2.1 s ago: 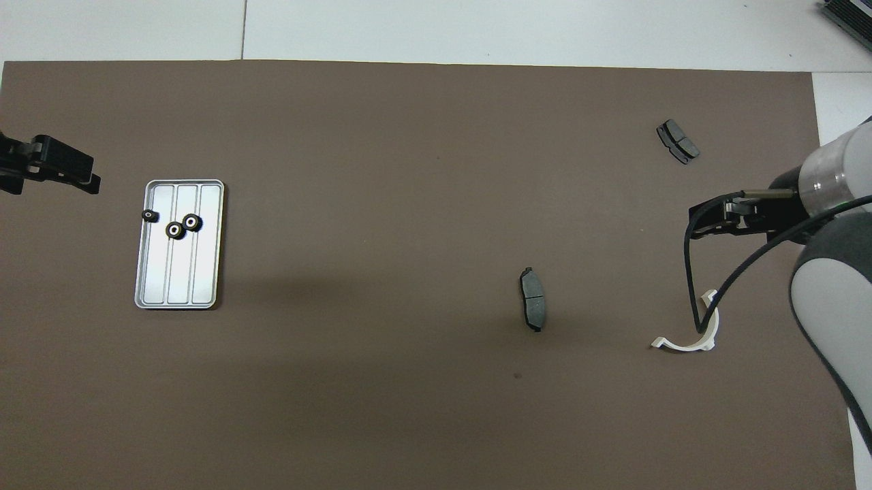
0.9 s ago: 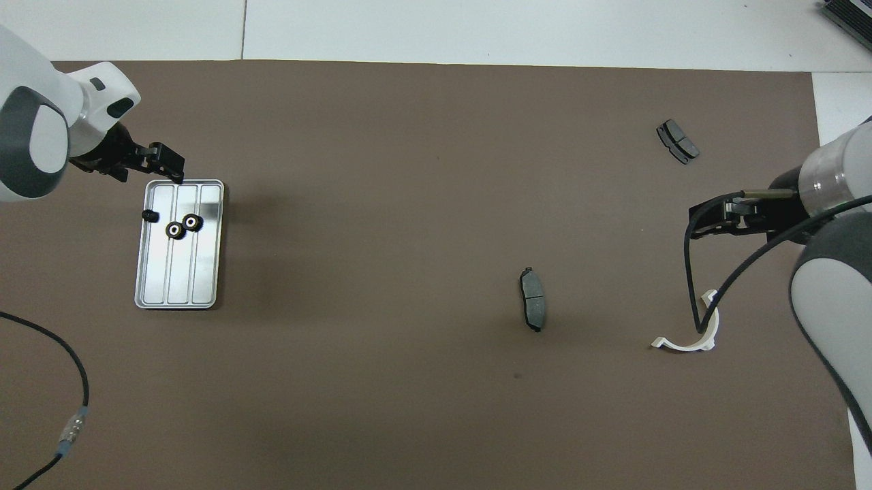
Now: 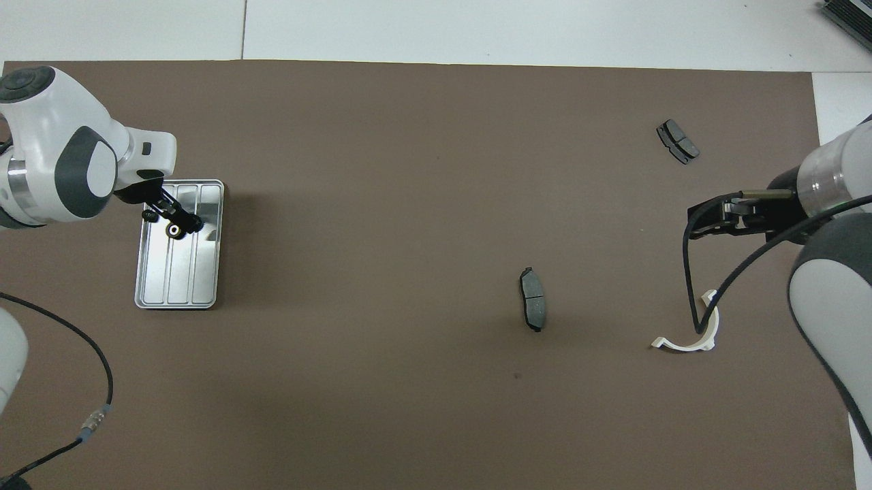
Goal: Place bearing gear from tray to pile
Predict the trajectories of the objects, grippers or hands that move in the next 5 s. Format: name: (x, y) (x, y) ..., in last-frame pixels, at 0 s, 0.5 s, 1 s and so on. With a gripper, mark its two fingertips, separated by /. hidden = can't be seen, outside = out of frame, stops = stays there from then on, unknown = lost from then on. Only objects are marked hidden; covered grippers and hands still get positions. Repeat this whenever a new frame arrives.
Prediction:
black bearing gear: (192, 222) (193, 223) (194, 225) (195, 226) (195, 226) (217, 193) (334, 199) (407, 215) (409, 226) stops
robot's left gripper: (189, 225)/(164, 204) (199, 232)/(178, 213) (197, 232)/(180, 217) (193, 230)/(182, 221) (192, 230)/(181, 220) (218, 198)/(202, 193) (337, 211)/(318, 210) (421, 222)/(396, 226) (386, 185)/(340, 196) (250, 182)/(203, 181) (191, 210)/(155, 194)
robot's right gripper: (767, 234)/(695, 231) (767, 234)/(695, 231) (768, 234)/(696, 231) (768, 234)/(696, 231) (768, 234)/(696, 230) (770, 233)/(698, 228) (778, 233)/(707, 227) (774, 229)/(703, 224) (733, 217)/(665, 215) (639, 215)/(577, 210) (538, 215)/(484, 203)

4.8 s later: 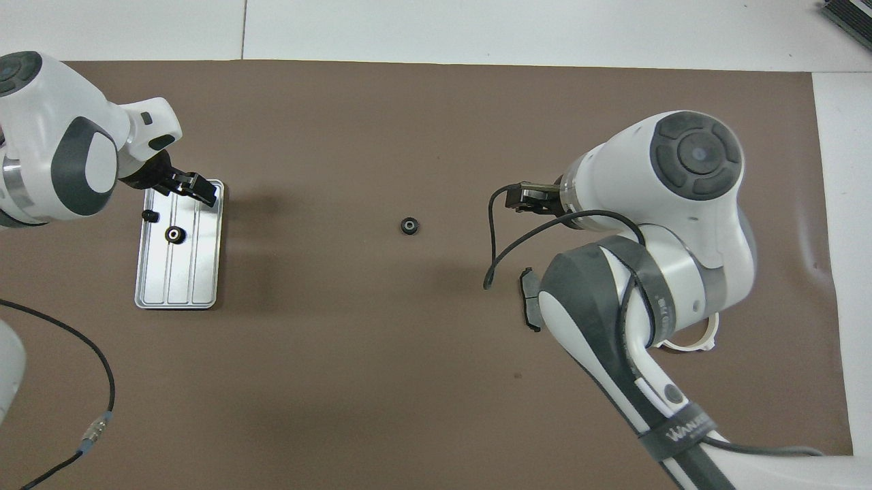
black bearing gear: (174, 234) (174, 234) (176, 234) (177, 236) (177, 237) (173, 222) (237, 198) (293, 181) (366, 183) hidden (405, 223)
robot's left gripper: (206, 200)/(165, 189) (184, 219)/(155, 200) (183, 232)/(162, 213) (179, 240)/(161, 223) (176, 239)/(166, 229) (173, 223)/(161, 214) (227, 195)/(210, 191) (298, 192)/(279, 193) (354, 187)/(336, 191) (423, 219)/(398, 225) (388, 185)/(340, 200)
robot's right gripper: (575, 214)/(519, 205) (500, 218)/(449, 205) (444, 216)/(398, 203) (437, 219)/(393, 208) (429, 221)/(390, 212) (420, 223)/(391, 217) (422, 226)/(395, 221) (434, 212)/(418, 208) (535, 211)/(517, 210) (617, 229)/(599, 231) (687, 231)/(670, 234)

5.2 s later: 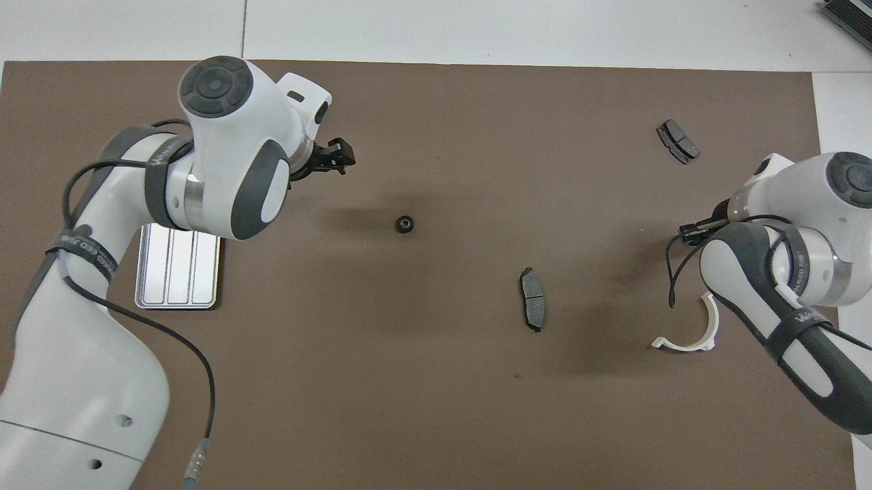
robot's left gripper: (339, 167)/(290, 181) (231, 176)/(180, 175) (153, 196)/(110, 174) (129, 205)/(94, 174) (129, 196)/(94, 163) (129, 183)/(90, 151) (127, 183)/(94, 143) (128, 193)/(113, 148) (135, 218)/(129, 175) (140, 228)/(137, 186) (142, 233)/(140, 193)
robot's right gripper: (700, 234)/(683, 237) (705, 232)/(666, 239) (606, 226)/(557, 225) (515, 221)/(466, 213) (459, 218)/(412, 210) (448, 218)/(402, 212) (428, 224)/(396, 221) (421, 223)/(394, 221) (429, 206)/(412, 204) (518, 204)/(500, 201) (588, 255)/(570, 254)

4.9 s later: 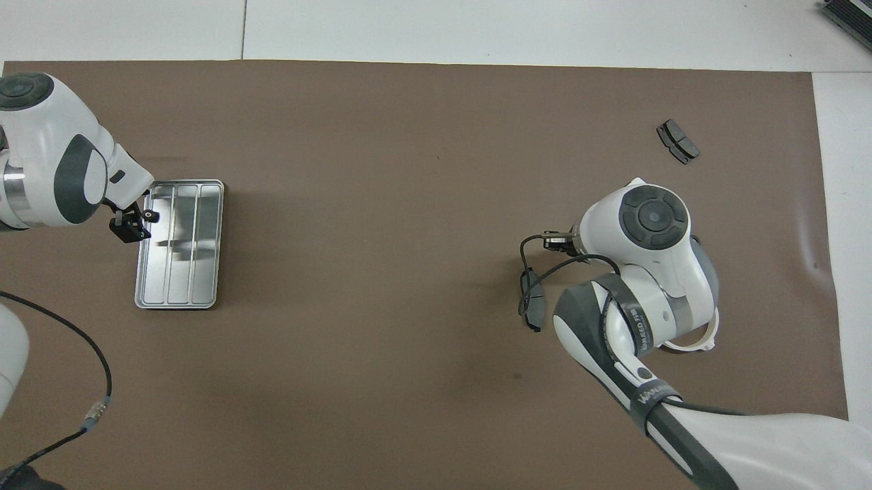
small black bearing gear: (150, 215) (148, 214) (145, 210) (162, 201) (204, 185) (287, 184) (419, 214) (454, 241) stops
robot's left gripper: (142, 233)/(140, 192) (144, 226)/(143, 204) (142, 215)/(141, 205) (140, 208)/(139, 197) (171, 179)/(163, 170) (292, 184)/(280, 180) (412, 215)/(399, 214) (444, 216)/(408, 215) (366, 150)/(305, 153) (199, 174)/(126, 158) (105, 200)/(29, 187)
robot's right gripper: (581, 246)/(563, 245) (622, 278)/(606, 279) (651, 283)/(615, 287) (674, 248)/(624, 249) (730, 212)/(669, 205) (770, 208)/(701, 201) (770, 210)/(700, 203) (765, 210)/(696, 203) (737, 213)/(669, 208) (609, 206)/(553, 198) (521, 222)/(471, 212)

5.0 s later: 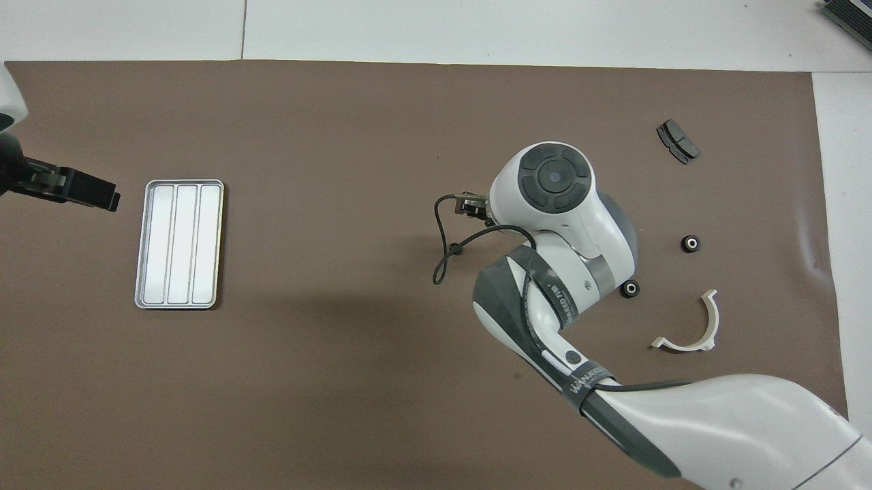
small black bearing gear: (454, 248) hidden hidden hidden hidden hidden hidden hidden (625, 195) stops
robot's left gripper: (108, 200)/(33, 187) outside (13, 201)/outside (51, 195)/outside (83, 191)/(2, 179) (87, 182)/(7, 173) (92, 178)/(20, 177) (98, 192)/(27, 192) (97, 195)/(23, 194) (105, 195)/(29, 196) (105, 195)/(30, 196)
robot's right gripper: (523, 221)/(473, 212) (478, 230)/(432, 221) (473, 246)/(430, 240) (467, 245)/(442, 242) (467, 237)/(455, 235) (556, 218)/(544, 217) (634, 203)/(622, 203) (651, 182)/(627, 179) (708, 176)/(654, 170) (789, 196)/(726, 185) (833, 211)/(763, 198)

